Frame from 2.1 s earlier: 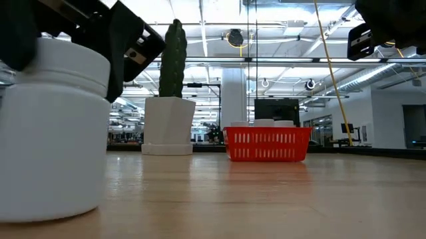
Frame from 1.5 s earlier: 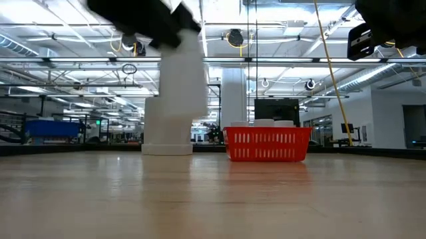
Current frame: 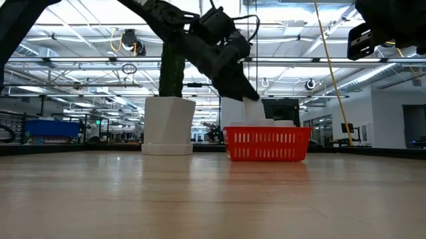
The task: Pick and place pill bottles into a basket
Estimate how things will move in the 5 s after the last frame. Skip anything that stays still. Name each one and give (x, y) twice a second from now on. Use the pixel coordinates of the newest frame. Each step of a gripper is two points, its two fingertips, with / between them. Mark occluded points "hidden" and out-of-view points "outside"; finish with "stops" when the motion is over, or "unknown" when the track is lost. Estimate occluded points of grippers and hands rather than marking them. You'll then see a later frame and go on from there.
white pill bottle: (255, 114) (257, 119) (260, 132) (261, 144) stops
robot's left gripper: (256, 103)/(257, 100) (258, 106)/(259, 102) (261, 116)/(262, 112) (263, 114)/(264, 109) (251, 92)/(252, 85) (209, 49)/(206, 44) (161, 42)/(159, 39) (157, 43)/(155, 40) (156, 46)/(154, 43) (155, 48)/(153, 45) (155, 50)/(153, 46)
robot's right gripper: (362, 19)/(361, 19) (362, 19)/(361, 19) (362, 20)/(361, 20) (362, 20)/(361, 20) (362, 20)/(361, 20) (363, 2)/(362, 3) (315, 42)/(315, 42) (283, 57)/(283, 60) (271, 99)/(267, 101) (272, 108)/(267, 110) (268, 127)/(261, 129)

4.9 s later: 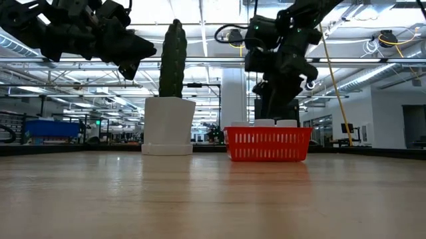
white pill bottle: (262, 147) (266, 147) (269, 147) (269, 147) (272, 147) (272, 147) (272, 147) (272, 147) (270, 147) stops
white pill bottle: (240, 139) (245, 139) (248, 139) (248, 139) (249, 139) (252, 138) (262, 140) (270, 137) (274, 127) (295, 115) (334, 110)
white pill bottle: (264, 139) (267, 139) (268, 139) (269, 139) (272, 137) (275, 137) (276, 138) (277, 139) (275, 139) stops
white pill bottle: (287, 139) (292, 139) (297, 139) (299, 139) (301, 139) (300, 139) (300, 139) (299, 139) (296, 139) (292, 139) (292, 139)
red plastic basket: (268, 144) (272, 144) (275, 144) (275, 144) (277, 144) (277, 144) (276, 144) (275, 144) (273, 144) stops
robot's right gripper: (268, 122)/(261, 124) (271, 133)/(264, 135) (276, 136)/(269, 138) (280, 140)/(273, 142) (279, 155)/(272, 157) (276, 155)/(270, 156) (277, 155)/(269, 156) (275, 153)/(270, 154) (266, 127)/(263, 126) (294, 123)/(288, 120) (340, 112)/(331, 108)

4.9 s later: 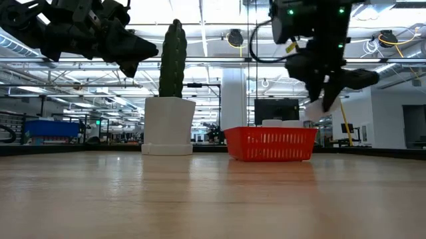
white pill bottle: (268, 147) (268, 147) (254, 147) (254, 147) (254, 147) (254, 147) (254, 147) (254, 147) (254, 147) (255, 147) (260, 147)
white pill bottle: (323, 108) (378, 119) (385, 139) (398, 141) stops
white pill bottle: (272, 139) (272, 139) (253, 139) (252, 139) (252, 139) (252, 139) (252, 139) (252, 139) (252, 139) (254, 139) (263, 139)
white pill bottle: (292, 139) (292, 139) (274, 138) (272, 145) stops
red plastic basket: (270, 144) (270, 144) (256, 144) (256, 144) (256, 144) (256, 144) (256, 144) (256, 144) (256, 144) (258, 144) (262, 144)
robot's right gripper: (328, 112)/(320, 108) (386, 127)/(374, 127) (395, 153)/(381, 154) (412, 161)/(391, 161) (407, 150)/(381, 149) (357, 132)/(337, 128) (276, 98)/(275, 101) (256, 108)/(259, 111) (257, 132)/(263, 135) (259, 149)/(265, 151) (258, 149)/(261, 149)

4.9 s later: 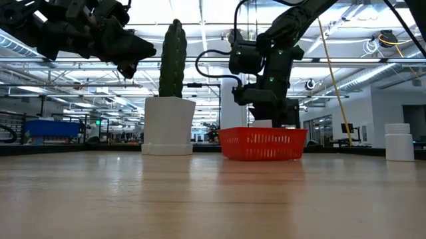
white pill bottle: (262, 139) (265, 138) (268, 138) (271, 139) (271, 139) (268, 139) stops
white pill bottle: (274, 145) (274, 144) (275, 143) (276, 143) (269, 123) (256, 91) (262, 85) (259, 122) (247, 139) stops
robot's left gripper: (155, 51)/(153, 47) (154, 51)/(152, 48) (154, 51)/(152, 48) (154, 51)/(152, 48) (154, 53)/(152, 49) (154, 53)/(152, 50) (154, 51)/(152, 48) (158, 55)/(157, 52) (157, 58)/(155, 55) stops
robot's right gripper: (260, 150)/(264, 151) (262, 145)/(263, 145) (264, 146)/(265, 147) (268, 157)/(268, 157) (251, 133)/(253, 134) (229, 94)/(233, 96) (258, 59)/(257, 69) (244, 122)/(248, 127) (226, 137)/(234, 140) (226, 78)/(234, 88) (253, 80)/(262, 83)

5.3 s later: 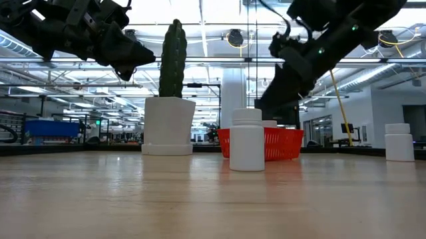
white pill bottle: hidden hidden hidden hidden hidden (268, 146) (268, 146) (268, 146) (268, 146) (268, 146) (272, 126)
robot's right gripper: (259, 107)/(266, 111) (261, 128)/(267, 130) (260, 132)/(263, 132) (260, 132)/(265, 131) (259, 132)/(264, 131) (252, 90)/(258, 96) (257, 93)/(263, 101) (267, 126)/(266, 127) (264, 138)/(262, 138) (264, 150)/(262, 150) (264, 149)/(261, 146)

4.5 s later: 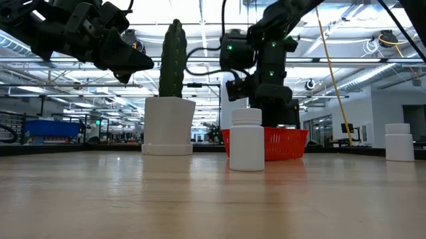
white pill bottle: (268, 146) (272, 126) (276, 106) (329, 114) (369, 124) (387, 136) (400, 144) (390, 146) (360, 152) (356, 152) (368, 152)
robot's left gripper: (153, 65)/(151, 62) (153, 64)/(151, 61) (153, 64)/(151, 62) (152, 66)/(151, 63) (150, 62)/(148, 59) (150, 62)/(148, 59) (150, 60)/(148, 57) (150, 60)/(147, 57) (150, 60)/(147, 57) (147, 58)/(145, 54) (149, 54)/(147, 51)
robot's right gripper: (264, 150)/(262, 150) (264, 149)/(261, 146) (284, 116)/(276, 109) (352, 101)/(331, 95) (388, 140)/(362, 137) (422, 154)/(392, 155) outside/(397, 171) (423, 151)/(383, 144) (365, 113)/(344, 98) (343, 101)/(328, 100) (403, 141)/(370, 137)

